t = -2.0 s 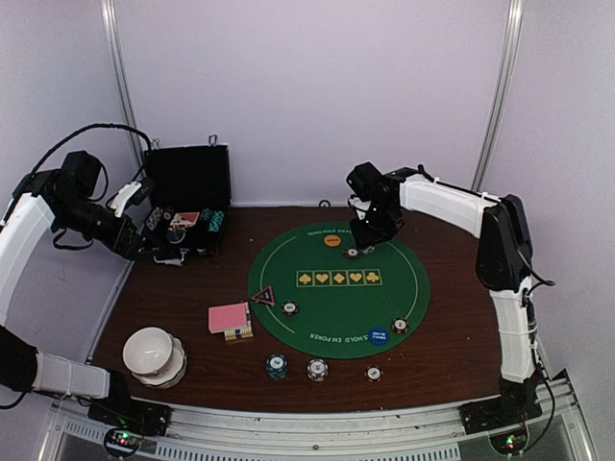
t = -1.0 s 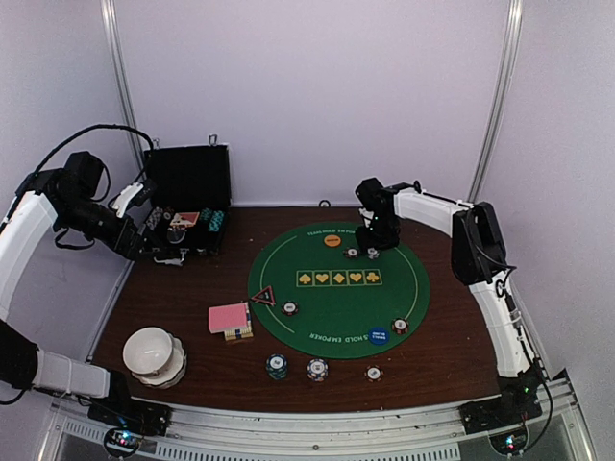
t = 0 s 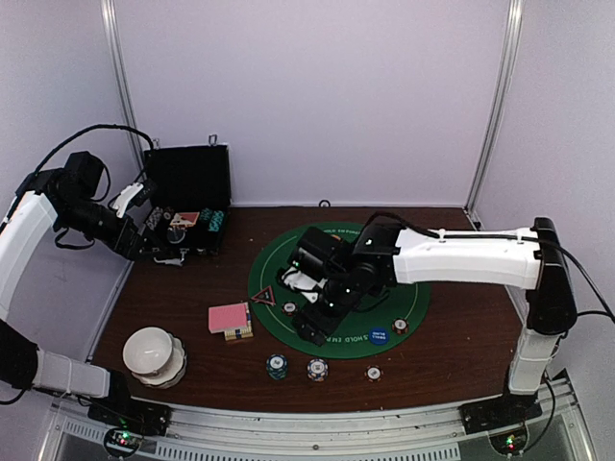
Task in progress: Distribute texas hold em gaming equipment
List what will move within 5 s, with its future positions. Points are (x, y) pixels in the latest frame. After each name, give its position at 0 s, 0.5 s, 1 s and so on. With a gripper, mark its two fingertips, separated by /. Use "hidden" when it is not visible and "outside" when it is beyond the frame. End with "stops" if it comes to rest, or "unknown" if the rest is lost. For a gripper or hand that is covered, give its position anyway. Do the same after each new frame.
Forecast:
robot's right gripper: (302, 334)/(327, 306) (303, 379)/(322, 350) (309, 383)/(324, 359) (313, 382)/(324, 363) (312, 378)/(322, 361) (312, 376)/(321, 360) (312, 377)/(322, 361) (312, 376)/(320, 362) (307, 358)/(316, 344) (289, 317)/(300, 306) (291, 323)/(302, 313)

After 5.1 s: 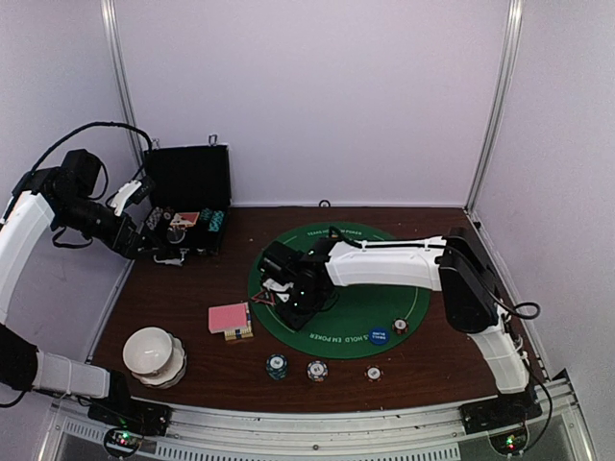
blue and white poker chips: (317, 370) (317, 370) (317, 370) (317, 370) (317, 370) hidden hidden hidden hidden (357, 335) (357, 335)
robot's right gripper: (291, 323)/(302, 313) (291, 326)/(308, 311) (295, 316)/(314, 299) (306, 367)/(325, 343) (306, 378)/(323, 355) (311, 375)/(322, 360) (313, 375)/(322, 362) (313, 354)/(323, 342) (343, 335)/(354, 326) (348, 339)/(359, 329) (332, 326)/(353, 308)

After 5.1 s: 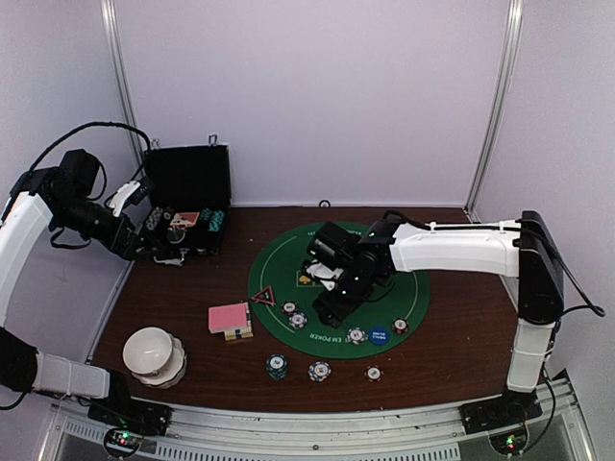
robot's right gripper: (322, 323)/(343, 304) (261, 357)/(281, 329) (268, 368)/(283, 345) (271, 376)/(282, 357) (272, 376)/(281, 359) (271, 378)/(283, 355) (269, 374)/(279, 356) (269, 374)/(279, 355) (271, 372)/(278, 358) (275, 361)/(283, 347) (294, 266)/(306, 257)

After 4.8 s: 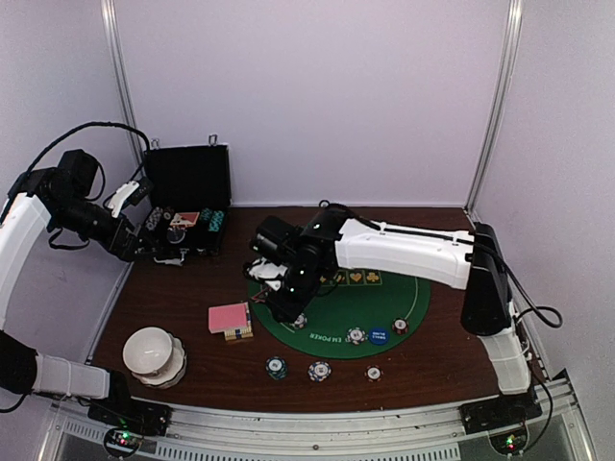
robot's right gripper: (280, 317)/(290, 305) (313, 252)/(325, 245) (325, 257)/(337, 251) (324, 254)/(336, 249) (322, 254)/(339, 246) (310, 236)/(330, 226) (263, 328)/(286, 299) (261, 372)/(277, 343) (271, 379)/(282, 356) stops

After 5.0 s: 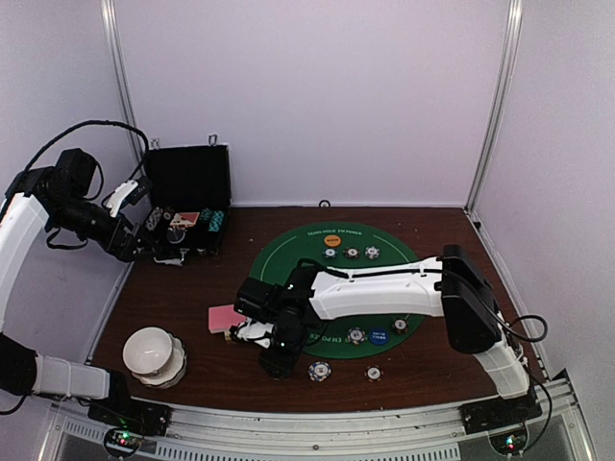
robot's right gripper: (273, 375)/(280, 361) (269, 354)/(276, 340) (300, 284)/(311, 275) (293, 286)/(304, 278) (290, 289)/(302, 282) (281, 291)/(301, 280) (257, 315)/(279, 290) (267, 374)/(284, 344) (270, 380)/(283, 356) (275, 379)/(283, 362) (276, 377)/(282, 364)

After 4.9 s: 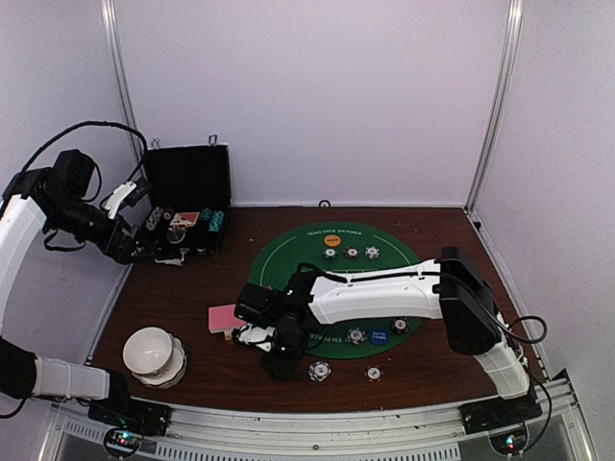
robot's left gripper: (140, 241)/(159, 254) (140, 241)/(159, 254) (142, 247)/(159, 262) (142, 247)/(160, 262) (144, 250)/(160, 266) (156, 263)/(170, 282) (195, 291)/(203, 317) (207, 297)/(212, 328) (212, 301)/(214, 332) (216, 301)/(216, 334) (216, 304)/(216, 335)
robot's right gripper: (275, 377)/(282, 364) (274, 363)/(281, 349) (343, 309)/(354, 300) (406, 309)/(420, 304) (409, 311)/(423, 306) (400, 298)/(430, 290) (370, 271)/(407, 266) (364, 259)/(399, 263) (341, 264)/(380, 262) (339, 266)/(377, 263) (336, 267)/(375, 264)

